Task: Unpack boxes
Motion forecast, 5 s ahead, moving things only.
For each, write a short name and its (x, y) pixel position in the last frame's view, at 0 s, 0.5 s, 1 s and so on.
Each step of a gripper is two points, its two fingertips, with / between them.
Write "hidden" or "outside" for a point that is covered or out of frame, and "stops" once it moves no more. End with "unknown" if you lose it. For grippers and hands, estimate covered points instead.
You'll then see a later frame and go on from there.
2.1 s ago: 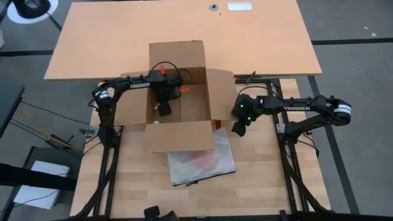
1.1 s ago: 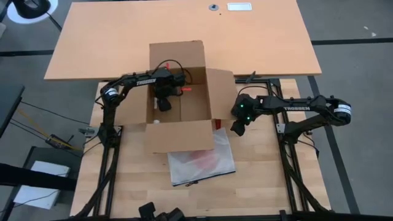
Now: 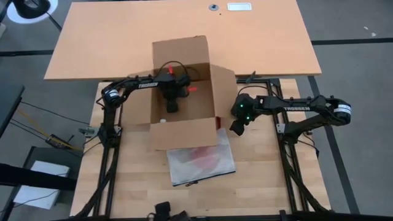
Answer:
open cardboard box: (183, 96) (180, 99) (179, 100) (176, 101) (175, 101) (174, 101) (174, 101) (175, 101) (172, 102) (175, 99) (178, 98)
small slim white tube: hidden hidden (157, 106) (153, 108) (151, 110) (151, 110) (151, 109) (152, 109) hidden hidden (168, 115)
small bottle with white cap: (163, 123) (159, 124) (158, 125) (155, 127) (153, 128) (153, 128) (154, 128) (154, 128) (151, 128) (156, 127) (163, 125)
robot's left gripper: (170, 97)/(171, 104) (173, 92)/(176, 97) (165, 92)/(171, 96) (155, 104)/(158, 110) (149, 110)/(151, 117) (152, 110)/(155, 116) (154, 107)/(159, 112) (148, 102)/(151, 109) (144, 108)/(145, 115) (149, 110)/(150, 117) (175, 99)/(178, 105)

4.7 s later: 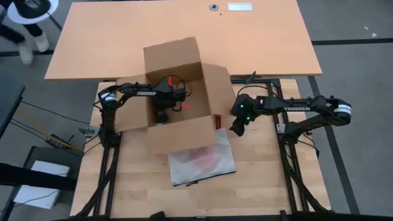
small slim white tube: hidden (168, 115) (155, 119) (155, 119) hidden hidden hidden (199, 91) (208, 96) (216, 103) (217, 105)
small bottle with white cap: (160, 126) (166, 124) (156, 126) (156, 126) hidden hidden (155, 131) (159, 133) stops
robot's left gripper: (156, 108)/(158, 114) (177, 96)/(179, 102) (171, 105)/(174, 110) (158, 112)/(158, 118) (155, 122)/(154, 128) (156, 123)/(156, 125) (171, 113)/(171, 116) (193, 101)/(193, 103) (213, 97)/(214, 99) (222, 110)/(223, 113) (222, 111)/(223, 114)
robot's right gripper: (230, 129)/(233, 124) (230, 131)/(232, 125) (230, 131)/(233, 125) (228, 130)/(231, 123) (229, 130)/(231, 123) (230, 130)/(231, 123) (229, 124)/(230, 117) (222, 105)/(223, 98) (231, 94)/(232, 84) (223, 106)/(220, 96) (212, 111)/(211, 104)

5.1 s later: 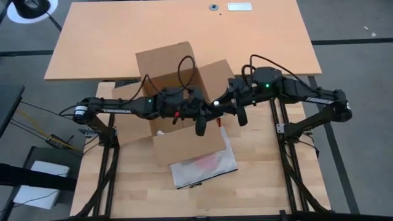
small slim white tube: (217, 105) hidden hidden hidden (219, 181) (223, 182) (227, 184) (232, 186) (233, 174) (235, 162) hidden
robot's left gripper: (222, 111)/(223, 114) (209, 118)/(211, 126) (188, 143)/(189, 153) (184, 154)/(183, 164) (183, 156)/(182, 166) (183, 156)/(181, 167) (183, 155)/(182, 166) stops
robot's right gripper: (212, 109)/(211, 104) (227, 113)/(226, 110) (235, 175)/(235, 172) (223, 190)/(225, 188) (213, 176)/(215, 174) (219, 183)/(221, 181) (224, 180)/(230, 176) (232, 205)/(238, 201) (234, 189)/(234, 189) (220, 170)/(220, 170) (223, 176)/(224, 176)

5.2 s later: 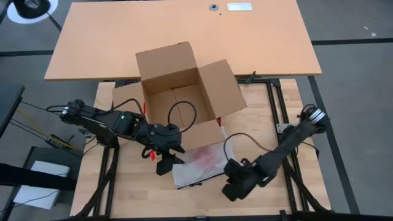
open cardboard box: (179, 103) (179, 103) (179, 103) (179, 103) (179, 102) (182, 102) (184, 97) (183, 100) (183, 104) (184, 108) (185, 113)
white mesh zipper pouch: (202, 157) (202, 157) (202, 157) (202, 157) (203, 159) (206, 165) stops
robot's left gripper: (184, 153)/(184, 164) (184, 128)/(184, 138) (172, 122)/(177, 129) (171, 133)/(174, 141) (171, 137)/(171, 137) (170, 128)/(170, 129) (170, 121)/(170, 122) (169, 130)/(170, 132) (175, 135)/(176, 139) (173, 111)/(176, 116) (157, 114)/(159, 119)
robot's right gripper: (227, 181)/(228, 181) (225, 148)/(225, 148) (214, 112)/(216, 105) (210, 130)/(208, 122) (208, 125)/(208, 123) (212, 114)/(212, 114) (213, 111)/(213, 111) (209, 122)/(209, 121) (211, 122)/(212, 115) (207, 119)/(208, 109) (207, 117)/(209, 109)

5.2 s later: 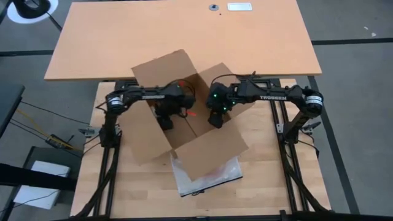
open cardboard box: (185, 115) (183, 115) (180, 114) (177, 114) (178, 114) (179, 114) (179, 113) (178, 111) (177, 110) (181, 111) (181, 111)
robot's left gripper: (157, 116)/(158, 121) (156, 109)/(156, 114) (161, 103)/(163, 108) (145, 112)/(145, 116) (164, 109)/(166, 113) (163, 104)/(166, 108) (160, 106)/(163, 112) (156, 107)/(159, 113) (159, 109)/(164, 115) (167, 107)/(169, 112) (184, 90)/(187, 95)
robot's right gripper: (209, 120)/(212, 113) (206, 120)/(209, 114) (206, 120)/(208, 113) (203, 119)/(205, 112) (203, 119)/(205, 113) (202, 119)/(204, 113) (202, 119)/(204, 113) (202, 121)/(204, 115) (201, 121)/(204, 113) (202, 119)/(204, 112) (216, 114)/(218, 106)

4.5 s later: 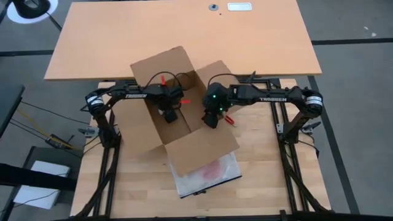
small bottle with white cap: (161, 110) hidden (207, 103) (213, 117) (221, 127) (239, 158) (246, 178) (243, 183) (239, 187) hidden hidden
robot's left gripper: (167, 107)/(169, 112) (184, 90)/(187, 95) (211, 96)/(213, 103) (218, 113)/(219, 121) (216, 111)/(219, 122) (194, 121)/(199, 131) (191, 127)/(196, 138) (192, 132)/(195, 143) stops
robot's right gripper: (202, 119)/(204, 112) (216, 114)/(218, 106) (216, 120)/(213, 110) (210, 130)/(205, 120) (210, 130)/(207, 124) (246, 176)/(244, 170) (248, 190)/(249, 185) (238, 195)/(241, 187) (232, 182)/(236, 175) (248, 199)/(251, 193) (227, 175)/(229, 173)

